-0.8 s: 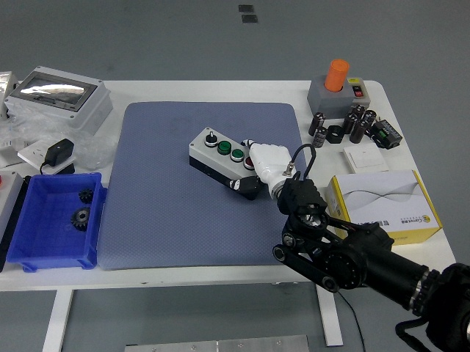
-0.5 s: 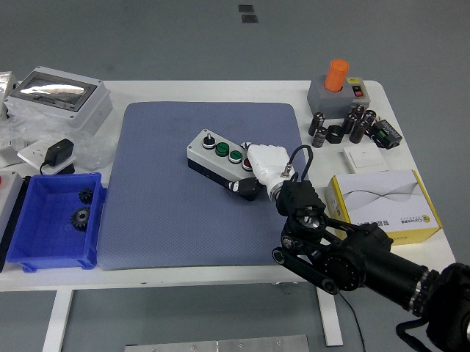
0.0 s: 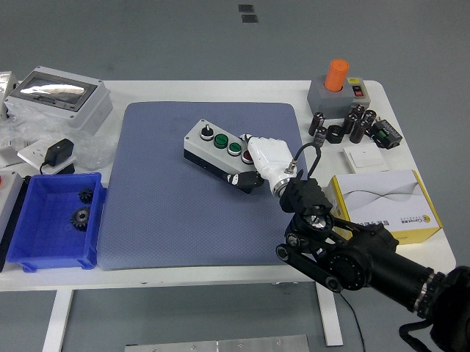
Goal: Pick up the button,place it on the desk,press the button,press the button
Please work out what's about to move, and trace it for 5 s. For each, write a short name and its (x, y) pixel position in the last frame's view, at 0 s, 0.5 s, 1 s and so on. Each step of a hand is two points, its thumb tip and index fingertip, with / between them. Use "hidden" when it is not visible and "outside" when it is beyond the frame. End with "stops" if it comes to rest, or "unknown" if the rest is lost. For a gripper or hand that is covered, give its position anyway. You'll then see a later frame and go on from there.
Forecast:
grey push-button control box: (225, 155) (208, 181) (199, 198) (202, 199) (206, 196) stops
white five-fingered robot hand: (222, 177)/(239, 138) (214, 203)/(216, 159) (211, 219)/(204, 173) (215, 219)/(207, 174) (217, 216)/(211, 171) (217, 217)/(210, 173) (218, 217)/(214, 174) (219, 218)/(209, 170) (222, 214)/(217, 156) (254, 202)/(248, 145) (250, 194)/(240, 171)

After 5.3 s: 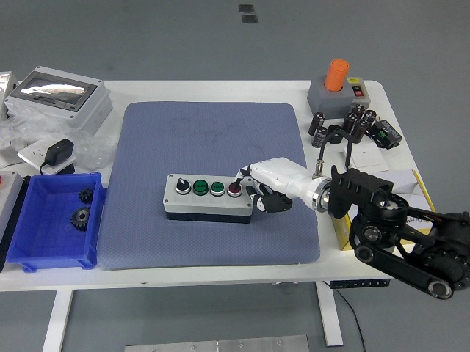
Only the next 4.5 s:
white five-fingered robot hand: (248, 189)/(236, 186) (249, 193)/(237, 188) (261, 136)/(244, 129) (279, 132)/(289, 104) (353, 117)/(370, 77) (355, 136)/(366, 83) (372, 125)/(383, 82) (372, 123)/(381, 83) (367, 110)/(359, 87) (336, 109)/(331, 91)

